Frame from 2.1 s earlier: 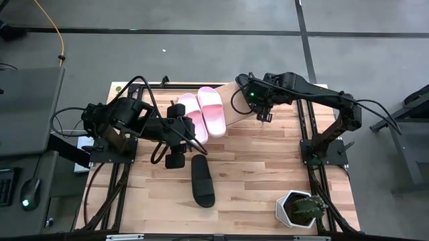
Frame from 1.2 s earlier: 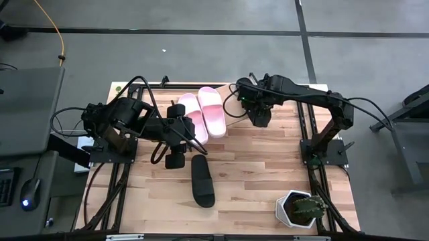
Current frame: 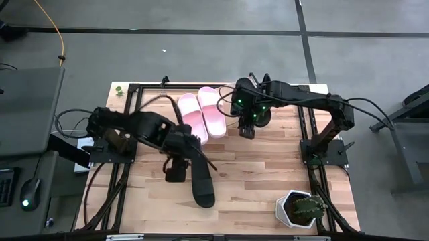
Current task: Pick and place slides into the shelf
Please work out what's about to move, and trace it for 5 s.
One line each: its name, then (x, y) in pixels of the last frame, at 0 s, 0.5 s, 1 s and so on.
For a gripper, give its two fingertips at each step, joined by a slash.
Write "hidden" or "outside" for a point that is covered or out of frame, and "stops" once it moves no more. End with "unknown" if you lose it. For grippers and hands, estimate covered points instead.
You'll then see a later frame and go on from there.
robot's left gripper: (191, 156)/(190, 165) (195, 192)/(192, 201) (195, 200)/(193, 208) (200, 200)/(198, 207) (207, 201)/(206, 208) (207, 194)/(206, 200) (208, 191)/(208, 197) (210, 188)/(210, 195) (210, 190)/(209, 197) (208, 185)/(208, 192) (209, 183)/(209, 189)
robot's right gripper: (238, 128)/(239, 123) (238, 136)/(238, 130) (234, 141)/(234, 135) (232, 142)/(232, 136) (231, 149)/(230, 143) (231, 156)/(230, 150) (230, 157)/(229, 151) stops

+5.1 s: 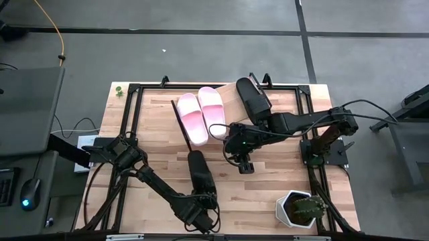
black slide: (202, 177) (202, 176) (201, 174) (201, 175) (203, 181) (206, 185) (210, 180) (213, 173) (218, 169) (223, 164) (228, 162)
robot's left gripper: (210, 182)/(209, 188) (210, 184)/(210, 185) (206, 183)/(206, 183) (208, 181)/(208, 181) (208, 183)/(208, 183) (209, 182)/(209, 182) (213, 180)/(213, 180) (217, 172)/(217, 172) (219, 165)/(219, 165) (225, 165)/(225, 165) (230, 167)/(230, 167)
robot's right gripper: (228, 160)/(227, 153) (228, 160)/(227, 153) (229, 157)/(228, 150) (231, 152)/(230, 145) (240, 153)/(238, 146) (244, 163)/(242, 157) (245, 175)/(244, 168) (240, 186)/(236, 177) (236, 187)/(233, 176) (233, 188)/(230, 176) (233, 188)/(230, 176)

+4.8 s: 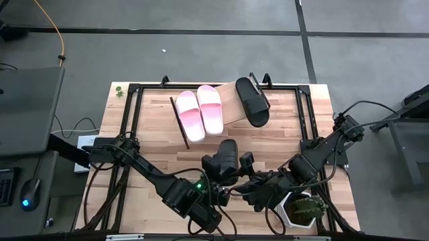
black slide: (227, 163) (229, 162) (229, 164) (231, 163) (232, 153) (232, 138) (232, 124) (231, 110) (232, 103) (233, 97) (236, 92)
robot's left gripper: (229, 166)/(229, 166) (231, 167)/(231, 167) (231, 167)/(231, 167) (231, 164)/(231, 168) (221, 158)/(224, 168) (209, 178)/(211, 191) (195, 188)/(197, 201) (176, 173)/(178, 188) (173, 127)/(176, 142) (189, 111)/(190, 126) (196, 102)/(196, 117)
robot's right gripper: (233, 188)/(230, 176) (232, 186)/(230, 178) (231, 184)/(231, 182) (232, 183)/(232, 181) (233, 171)/(233, 170) (230, 159)/(230, 159) (230, 143)/(230, 142) (228, 124)/(228, 123) (227, 115)/(227, 114) (228, 108)/(228, 108) (230, 101)/(230, 100)

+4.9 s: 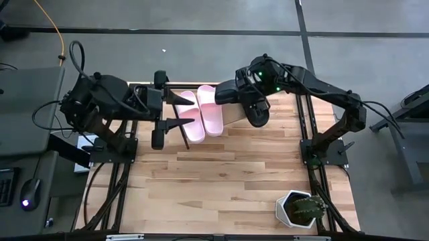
black slide: (237, 92) (235, 93) (235, 96) (234, 99) (234, 101) stops
robot's right gripper: (230, 102)/(230, 101) (227, 102)/(227, 102) (233, 107)/(232, 107) (234, 112)/(234, 111) (232, 117)/(232, 116) (237, 119)/(236, 118) (237, 123)/(235, 118) (239, 127)/(236, 116) (240, 130)/(237, 118) (238, 129)/(235, 117) (236, 115)/(235, 106)

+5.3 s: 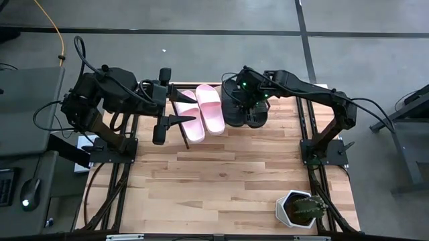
robot's left gripper: (197, 103)/(196, 117) (196, 101)/(196, 115) (188, 95)/(188, 109) (172, 90)/(172, 99) (162, 92)/(162, 92) (167, 76)/(167, 76) (161, 68)/(161, 68) (136, 65)/(136, 65) (103, 71)/(103, 71) (96, 84)/(96, 84) (107, 91)/(107, 91)
robot's right gripper: (235, 112)/(235, 108) (226, 106)/(226, 106) (225, 96)/(225, 96) (244, 92)/(244, 92) (261, 93)/(261, 93) (264, 94)/(264, 94) (291, 88)/(291, 88) (318, 89)/(318, 89) (338, 93)/(338, 93) (347, 97)/(347, 97) (353, 107)/(353, 107)

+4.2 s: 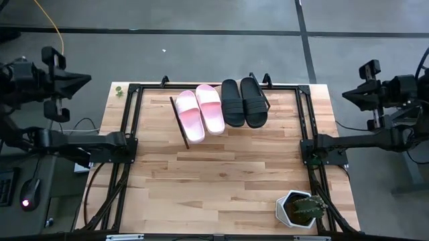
robot's left gripper: (95, 75)/(95, 75) (100, 89)/(100, 89) (109, 91)/(109, 91) (116, 95)/(116, 95) (120, 99)/(120, 99) (133, 101)/(133, 101) (130, 106)/(130, 106) (141, 108)/(141, 108) (151, 110)/(151, 110) (158, 116)/(158, 116) (162, 125)/(162, 125)
robot's right gripper: (339, 94)/(339, 94) (354, 101)/(354, 101) (350, 112)/(350, 112) (340, 117)/(340, 117) (326, 118)/(326, 118) (320, 120)/(320, 120) (314, 122)/(314, 122) (303, 124)/(303, 124) (297, 130)/(297, 130) (292, 133)/(292, 133) (288, 134)/(288, 134)

